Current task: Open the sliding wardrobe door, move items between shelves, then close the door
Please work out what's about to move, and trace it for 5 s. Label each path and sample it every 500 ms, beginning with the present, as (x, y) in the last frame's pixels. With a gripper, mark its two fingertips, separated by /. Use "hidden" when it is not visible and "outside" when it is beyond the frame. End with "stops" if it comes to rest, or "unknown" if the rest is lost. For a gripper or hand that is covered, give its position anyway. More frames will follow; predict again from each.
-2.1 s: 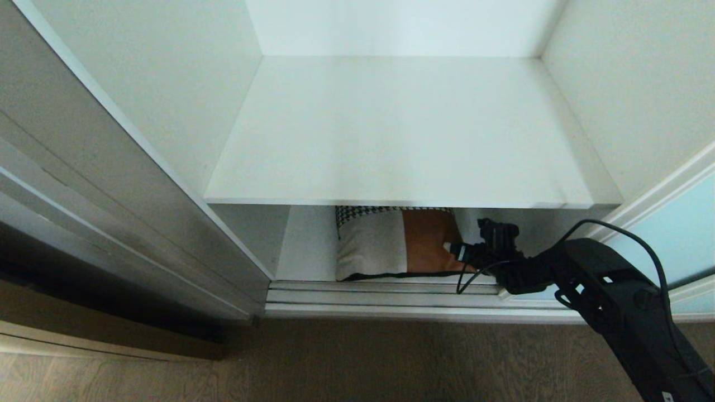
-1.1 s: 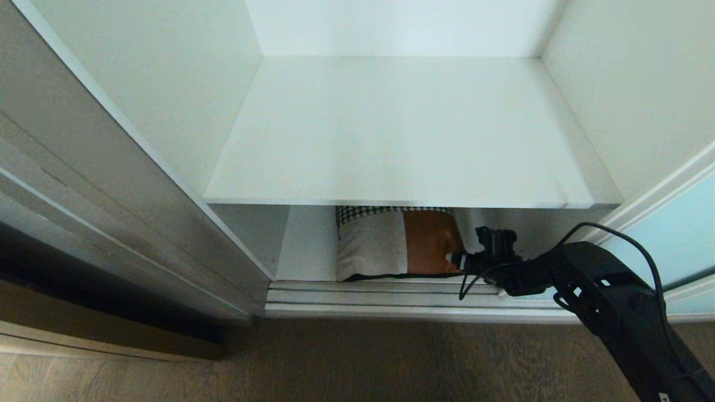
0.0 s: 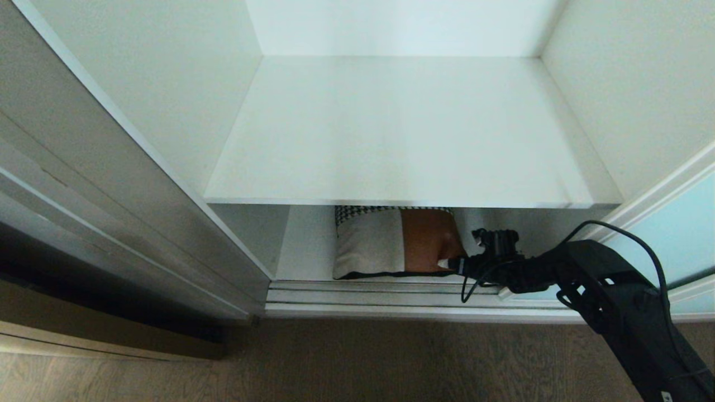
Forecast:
patchwork cushion: (397, 231) (397, 231) (394, 231) (393, 231) (402, 237) (406, 242) (413, 247) (415, 249) (415, 251) stops
robot's right gripper: (437, 260)/(464, 268) (438, 253)/(464, 263) (442, 259)/(454, 264) (447, 263)/(448, 263) (459, 268)/(460, 268) (460, 276)/(461, 277) (474, 274)/(475, 275) (477, 275)/(478, 277) (477, 277)/(478, 278) (476, 283)/(477, 284) (478, 293)/(479, 294)

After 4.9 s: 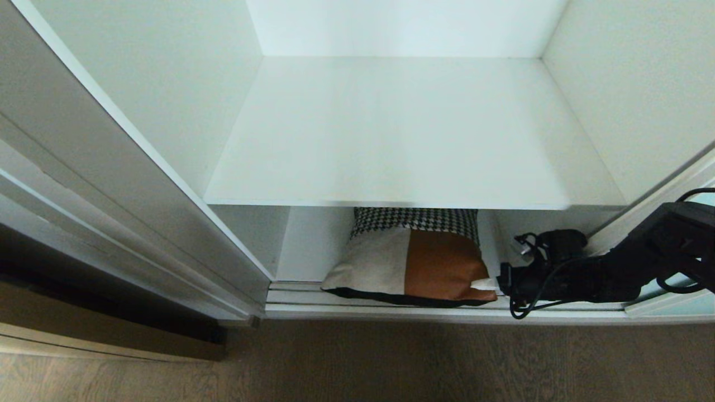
robot's left gripper: outside outside outside outside outside (241, 380)/(242, 380) (288, 357)/(289, 357) (305, 340)/(305, 340) (310, 318)/(311, 318) (302, 316)/(324, 317) (321, 300)/(352, 295)
robot's right gripper: (477, 291)/(478, 292) (486, 305)/(488, 306) stops

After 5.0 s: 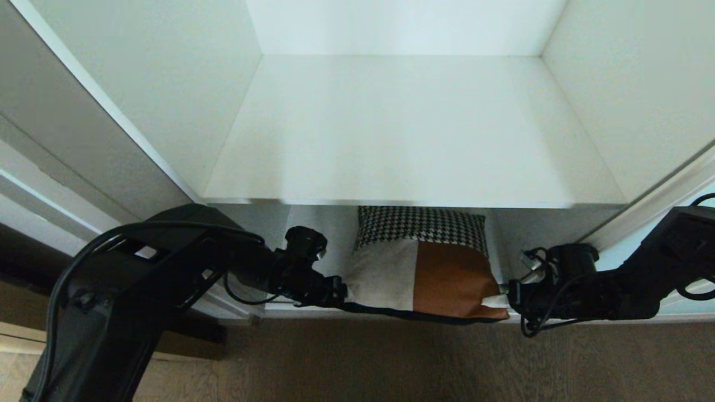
patchwork cushion: (420, 264) (422, 261) (423, 258) (427, 258) (432, 258) (435, 258) (435, 258) (435, 259) (435, 262) (434, 270) (432, 277)
robot's left gripper: (321, 300)/(352, 295) (322, 299)/(357, 293) (327, 285)/(361, 276) (326, 277)/(358, 264) (335, 261)/(368, 252) (341, 254)/(373, 244) (351, 250)/(373, 243) (360, 249)/(363, 248) (360, 256)/(363, 255) (360, 254)/(363, 253) (361, 260)/(364, 259)
robot's right gripper: (488, 302)/(489, 303) (493, 296)/(494, 297) (499, 289)/(500, 291) (500, 288)/(501, 289) (499, 289)/(500, 290) (499, 290)/(500, 291) (499, 291)/(500, 292) (499, 291)/(499, 293) (500, 292)/(501, 293) (512, 290)/(512, 291) (503, 294)/(504, 295)

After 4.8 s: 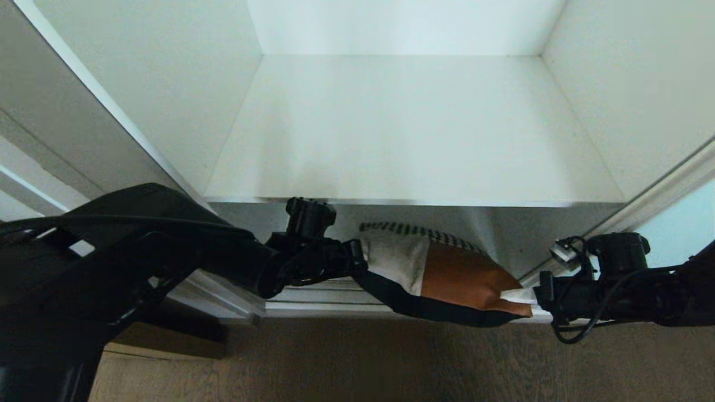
patchwork cushion: (433, 275) (431, 281) (431, 292) (431, 306) (432, 314) (432, 319) (433, 324) (431, 328) (430, 336) stops
robot's left gripper: (361, 258)/(364, 257) (362, 265)/(365, 264) (365, 282)/(369, 282) (360, 292)/(364, 292) (357, 289)/(360, 289) (353, 288)/(357, 287) (353, 287)/(357, 286) (347, 295)/(350, 295) (337, 306)/(341, 305) (332, 308)/(336, 308) (329, 290)/(333, 289)
robot's right gripper: (508, 293)/(509, 294) (494, 301)/(495, 302) (491, 312)/(492, 313) (491, 323)/(493, 324) (497, 326)/(498, 327) (501, 325)/(502, 325) (503, 327)/(504, 328) (502, 329)/(504, 330) (506, 333)/(507, 334) (510, 343)/(511, 343) (513, 341)/(514, 342)

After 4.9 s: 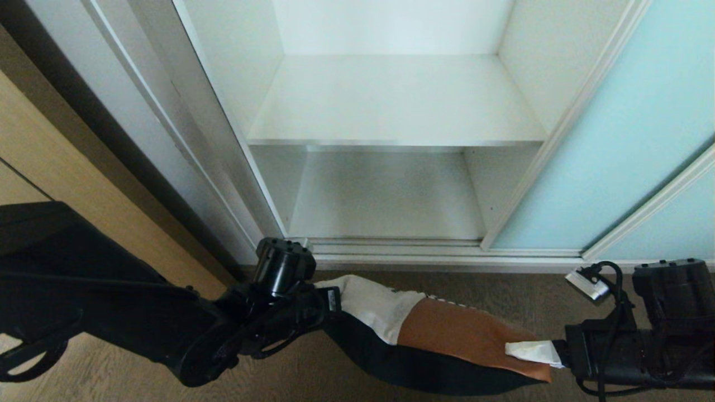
patchwork cushion: (431, 337) (432, 339) (433, 341) (433, 346) (433, 349) (433, 353) (433, 355) stops
robot's left gripper: (331, 296)/(335, 296) (331, 290)/(334, 289) (332, 287)/(336, 287) (333, 283)/(337, 282) (334, 282)/(337, 281) (334, 281)/(338, 281) (336, 278)/(340, 277) (338, 279)/(341, 279) stops

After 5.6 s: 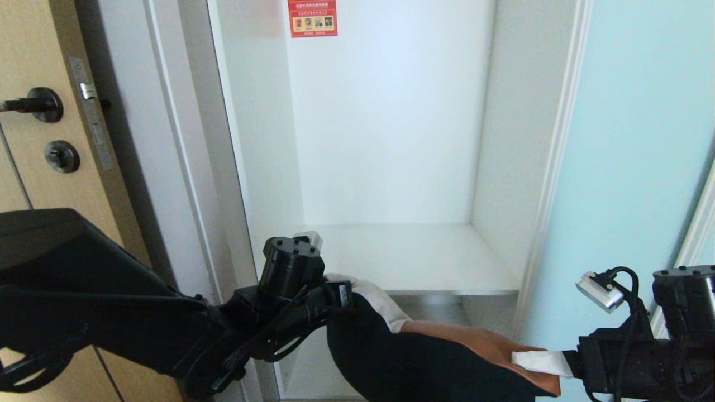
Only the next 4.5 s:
patchwork cushion: (435, 362) (436, 362) (439, 345) (437, 315) (429, 264) (410, 232) (390, 224) (387, 233) (390, 245) (391, 251)
robot's left gripper: (341, 284)/(345, 284) (343, 286)/(347, 286) (342, 263)/(346, 263) (337, 226)/(341, 226) (328, 185)/(333, 184) (316, 163)/(321, 161) (307, 165)/(310, 164) (316, 195)/(319, 194) (318, 239)/(321, 239) (316, 244)/(319, 244)
robot's right gripper: (518, 347)/(519, 347) (518, 346)/(519, 347) (529, 323)/(530, 324) (542, 274)/(543, 274) (541, 196)/(542, 197) (509, 166)/(510, 167) (471, 175)/(473, 176) (462, 208)/(464, 208) (463, 237)/(465, 237) (457, 247)/(458, 247)

